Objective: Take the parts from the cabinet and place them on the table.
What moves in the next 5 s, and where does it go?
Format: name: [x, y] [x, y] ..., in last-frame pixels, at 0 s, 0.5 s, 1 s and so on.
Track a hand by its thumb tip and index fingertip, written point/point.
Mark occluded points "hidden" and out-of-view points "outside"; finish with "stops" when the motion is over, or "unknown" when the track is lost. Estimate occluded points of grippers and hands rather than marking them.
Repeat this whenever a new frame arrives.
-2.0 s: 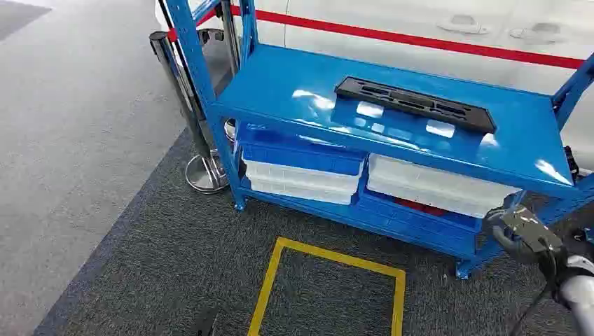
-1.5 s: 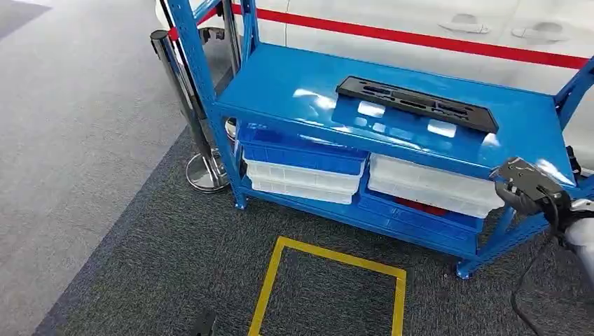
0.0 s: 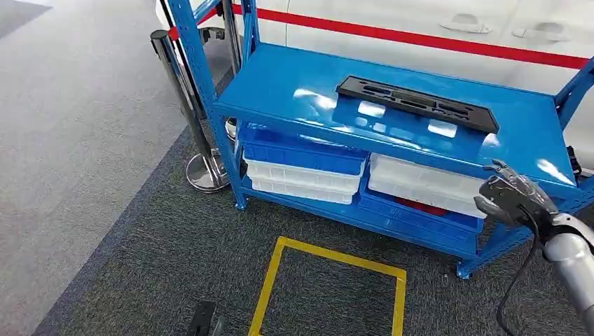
black license plate holder: [418, 103] [418, 103] [418, 103] [420, 103] [410, 117] [406, 133] [418, 151] [408, 150] [410, 150] [412, 150] [401, 154]
right hand: [476, 199]/[484, 167] [473, 190]/[491, 155] [483, 135]/[497, 105] [449, 166]/[450, 136] [459, 153]/[461, 122] [469, 130]/[471, 99] [466, 93]/[466, 64] [427, 150]/[424, 120] [425, 161]/[421, 135] [424, 173]/[418, 149] [427, 178]/[419, 155]

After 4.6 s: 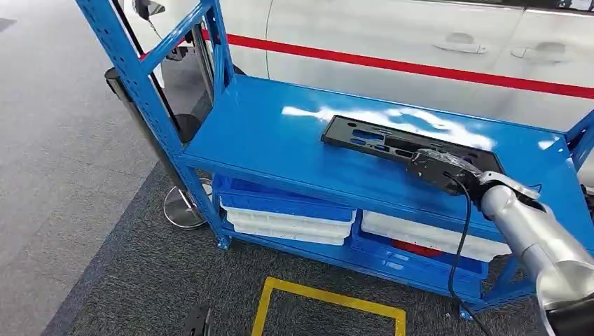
black license plate holder: [412, 150] [399, 156] [391, 160] [402, 163] stops
right hand: [423, 175]/[418, 152] [428, 179]/[420, 155] [432, 182]/[422, 158] [430, 183]/[423, 159] [422, 190]/[422, 162] [413, 210]/[420, 166] [423, 218]/[420, 168] [426, 215]/[422, 165] [429, 212]/[424, 162] [429, 212]/[426, 162] [428, 193]/[430, 167]

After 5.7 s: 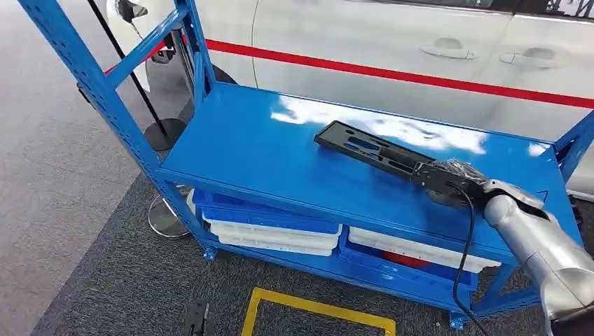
black license plate holder: [402, 165] [410, 156] [411, 157] [401, 176] stops
right hand: [429, 191]/[432, 169] [432, 172]/[436, 150] [433, 155]/[438, 133] [432, 154]/[434, 132] [432, 158]/[432, 136] [425, 169]/[424, 142] [411, 176]/[419, 138] [422, 161]/[424, 132] [413, 171]/[412, 147] [399, 189]/[399, 164] [394, 194]/[397, 167]
left hand: outside outside outside [223, 317]/[191, 319] [209, 317]/[190, 320] stops

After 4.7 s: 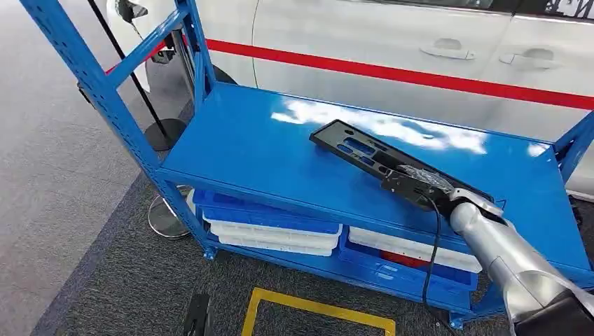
black license plate holder: [403, 175] [403, 175] [404, 175] [405, 174] [413, 165] [428, 142] [443, 119] [439, 118] [441, 117] [445, 114] [465, 74]
right hand: [397, 192]/[397, 167] [393, 200]/[398, 167] [396, 213]/[400, 167] [407, 210]/[407, 169] [417, 185]/[420, 162] [432, 157]/[436, 136] [448, 128]/[452, 110] [445, 127]/[449, 110] [447, 126]/[451, 108] [450, 123]/[455, 105] [473, 87]/[480, 68]
left hand: [209, 320]/[193, 322] [209, 320]/[193, 322] [209, 320]/[193, 322] [209, 320]/[193, 322] [210, 318]/[193, 322] [212, 314]/[193, 320] [214, 309]/[193, 319] [230, 319]/[196, 318] outside outside outside

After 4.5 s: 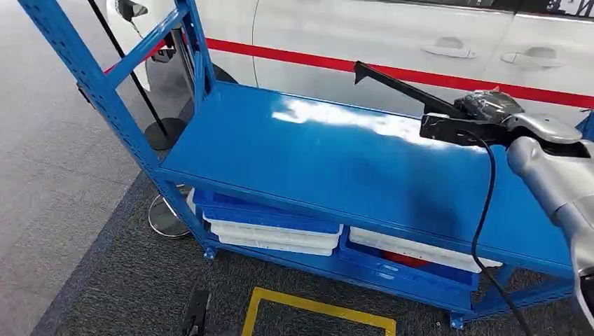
black license plate holder: [445, 114] [465, 74] [485, 34] [477, 42] [468, 56] [462, 64] [470, 70] [486, 73] [501, 74] [514, 73] [544, 75]
right hand: [450, 123]/[455, 105] [473, 87]/[480, 68] [497, 51]/[506, 31] [489, 58]/[498, 39] [480, 71]/[488, 52] [477, 81]/[484, 63] [485, 87]/[492, 70] [502, 90]/[510, 73] [519, 91]/[527, 74] [534, 93]/[543, 74] [565, 98]/[575, 80]

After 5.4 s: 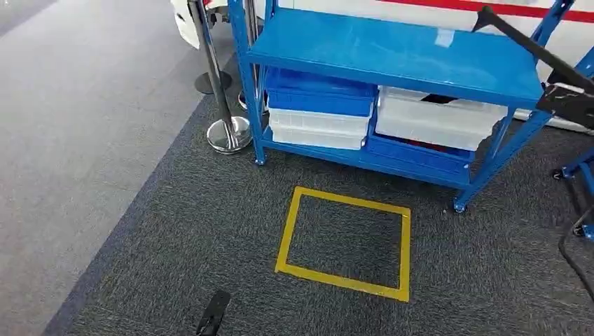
black license plate holder: [560, 71] [569, 49] [572, 41] [576, 48] [581, 53] [569, 95] [560, 105] [562, 99] [565, 93] [568, 63] [568, 40]

